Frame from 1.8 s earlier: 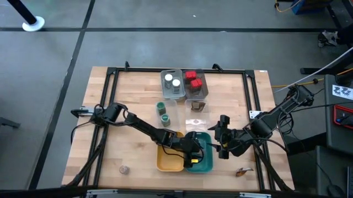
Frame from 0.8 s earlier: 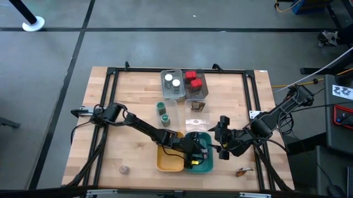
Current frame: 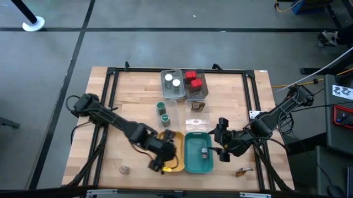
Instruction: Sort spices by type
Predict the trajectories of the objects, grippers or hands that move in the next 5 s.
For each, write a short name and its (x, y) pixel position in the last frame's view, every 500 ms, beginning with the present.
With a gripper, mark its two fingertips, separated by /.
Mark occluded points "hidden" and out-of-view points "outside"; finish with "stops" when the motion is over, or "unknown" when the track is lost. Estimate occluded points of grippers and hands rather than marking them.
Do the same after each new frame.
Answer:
small spice jar with orange label: (124, 170) hidden hidden hidden hidden hidden hidden hidden (170, 142) (172, 144) (173, 146)
robot's left gripper: (176, 150)/(172, 159) (133, 161)/(133, 170) (120, 163)/(122, 173) (122, 164)/(124, 173) (124, 164)/(125, 172) (130, 163)/(131, 169) (143, 158)/(143, 164) (165, 144)/(165, 151) (171, 141)/(171, 147) stops
robot's right gripper: (207, 147)/(208, 134) (207, 148)/(207, 134) (207, 148)/(207, 134) (207, 148)/(207, 134) (207, 148)/(207, 134) (207, 148)/(207, 134) (203, 147)/(204, 134) (183, 148)/(186, 136) (174, 149)/(176, 137) (172, 154)/(173, 142) (173, 151)/(173, 144)

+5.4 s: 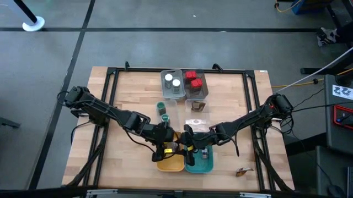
small spice jar with orange label: (173, 146) (185, 147) (194, 144) (197, 142) (194, 142) (192, 142) (190, 144) (190, 142) (190, 142) (190, 145) (191, 146)
robot's right gripper: (173, 152)/(173, 144) (182, 151)/(182, 143) (197, 150)/(199, 142) (194, 141)/(197, 135) (190, 144)/(193, 137) (188, 144)/(191, 137) (186, 146)/(189, 139) (188, 145)/(191, 139) (188, 145)/(191, 138) (188, 146)/(191, 138) (190, 152)/(192, 143)

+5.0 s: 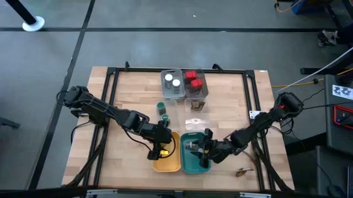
robot's left gripper: (171, 141)/(169, 151) (164, 141)/(161, 151) (165, 143)/(162, 153) (167, 144)/(163, 153) (168, 143)/(164, 152) (167, 143)/(164, 152) (167, 143)/(164, 152) (158, 132)/(155, 142) (144, 123)/(143, 133) stops
robot's right gripper: (190, 152)/(192, 143) (205, 167)/(205, 160) (222, 181)/(224, 175) (236, 181)/(238, 178) (241, 171)/(242, 170) (239, 167)/(240, 166) (240, 168)/(242, 164) (241, 169)/(243, 161) (244, 178)/(244, 169) (241, 178)/(240, 169) (242, 178)/(240, 170)

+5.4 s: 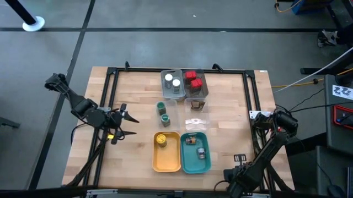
orange-brown spice packet: hidden hidden hidden (182, 156) (170, 152) (174, 151) hidden hidden hidden (194, 112) hidden
robot's left gripper: (140, 122)/(137, 132) (137, 118)/(135, 128) (134, 116)/(132, 126) (135, 109)/(135, 119) (138, 105)/(139, 114) stops
robot's right gripper: (241, 176)/(241, 174) (233, 174)/(233, 174) (210, 163)/(210, 162) (181, 151)/(181, 151) (172, 150)/(172, 150) (172, 151)/(172, 151) (184, 135)/(184, 135) (191, 113)/(191, 112) (195, 108)/(195, 108) (196, 112)/(196, 110) (200, 111)/(200, 107)

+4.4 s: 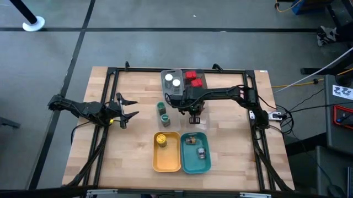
robot's right gripper: (196, 111)/(196, 110) (198, 112)/(199, 108) (199, 106)/(199, 102) (210, 97)/(211, 93) (215, 107)/(217, 103) (220, 111)/(221, 107) (224, 107)/(225, 103) (224, 108)/(224, 104) (219, 112)/(220, 108) (218, 113)/(219, 109) (217, 114)/(218, 110)

